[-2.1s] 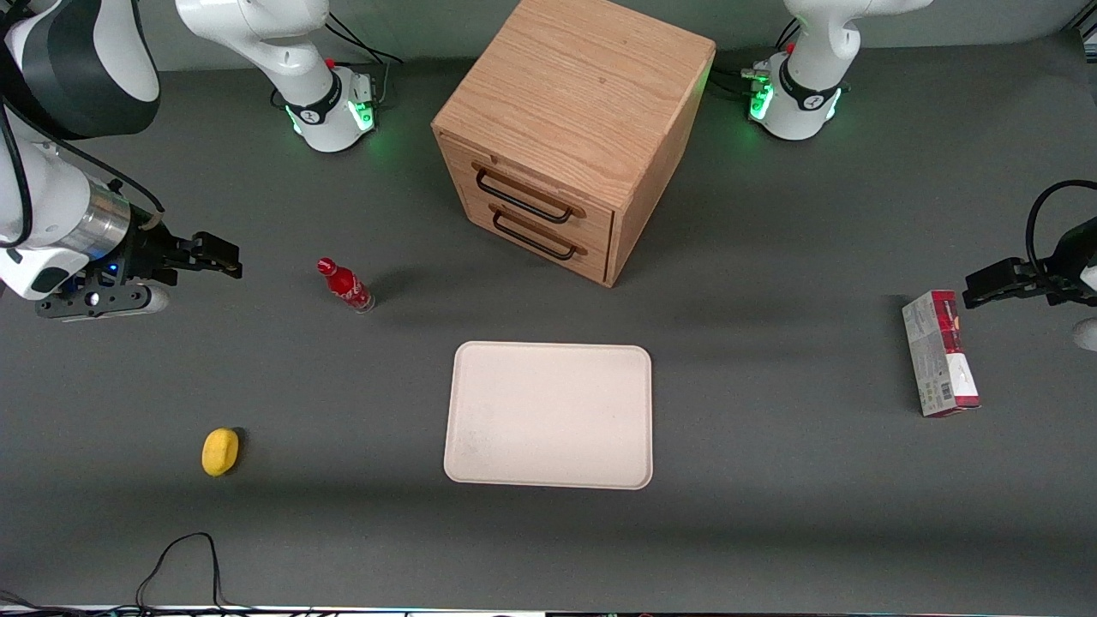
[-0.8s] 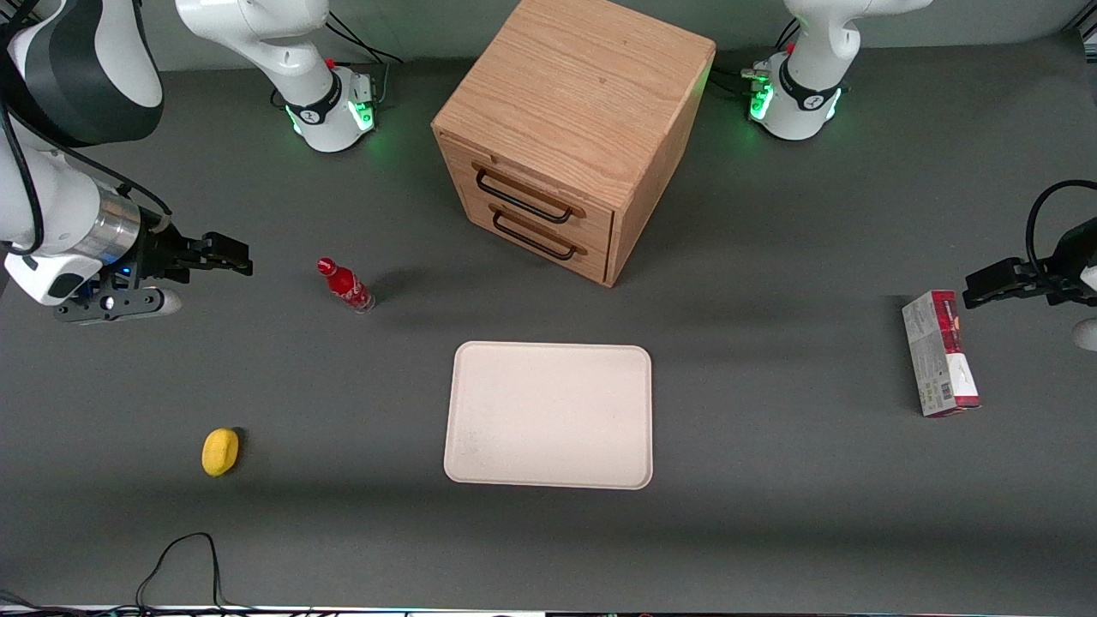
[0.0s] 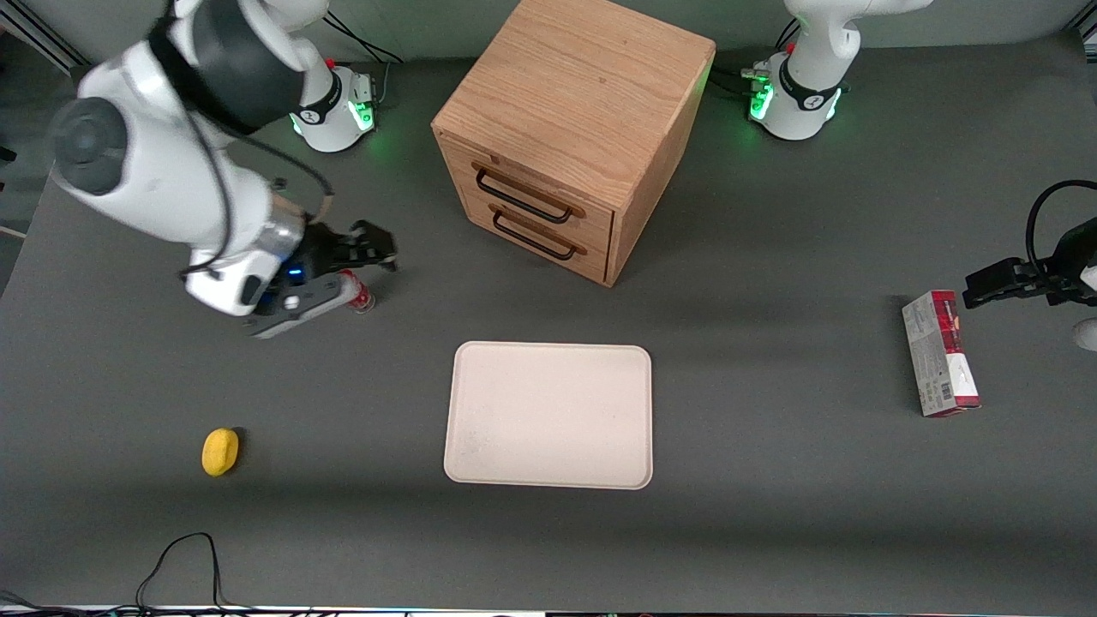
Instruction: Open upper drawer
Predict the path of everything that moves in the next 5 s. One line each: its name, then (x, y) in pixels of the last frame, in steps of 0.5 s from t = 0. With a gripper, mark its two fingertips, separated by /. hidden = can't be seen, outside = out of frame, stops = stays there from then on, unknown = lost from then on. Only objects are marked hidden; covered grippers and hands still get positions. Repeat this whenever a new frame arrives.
gripper: (337, 292)/(392, 266) (421, 273)/(471, 240) (460, 269)/(499, 225) (472, 270)/(498, 220) (496, 246)/(520, 196) (508, 233)/(530, 183) (504, 234)/(526, 185) (506, 233)/(528, 185) (506, 238)/(528, 191) (507, 248)/(530, 202) (505, 251)/(529, 205)

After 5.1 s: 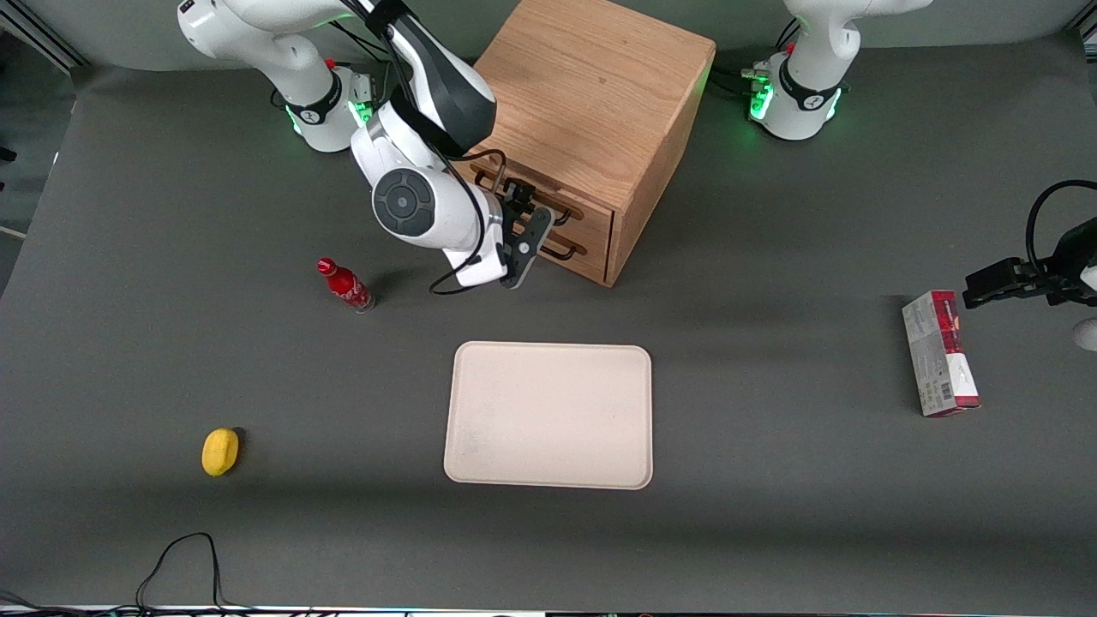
wooden upper drawer with black handle: (560, 137) (554, 149) (545, 162) (535, 178) (527, 191) (518, 205) (510, 218) (506, 225) (502, 232) (498, 238) (494, 244)
gripper: (505, 252)/(529, 206) (495, 267)/(521, 222) (491, 283)/(518, 238) (486, 300)/(513, 256) (469, 318)/(496, 273) (457, 331)/(484, 286) (441, 346)/(468, 300) (428, 357)/(456, 309) (424, 362)/(453, 315) (421, 368)/(451, 320) (417, 375)/(447, 327)

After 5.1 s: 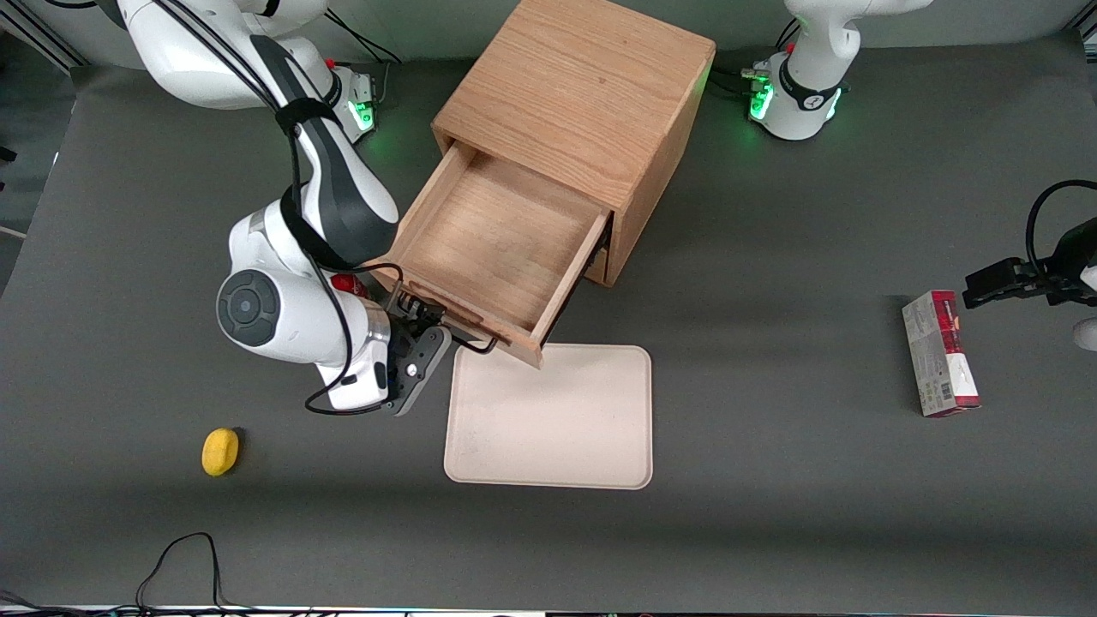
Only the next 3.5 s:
gripper: (415, 376)/(444, 329) (399, 387)/(430, 339) (389, 388)/(421, 340) (373, 373)/(405, 322) (304, 316)/(345, 267) (240, 245)/(294, 214) (207, 239)/(267, 228) (175, 243)/(236, 235)

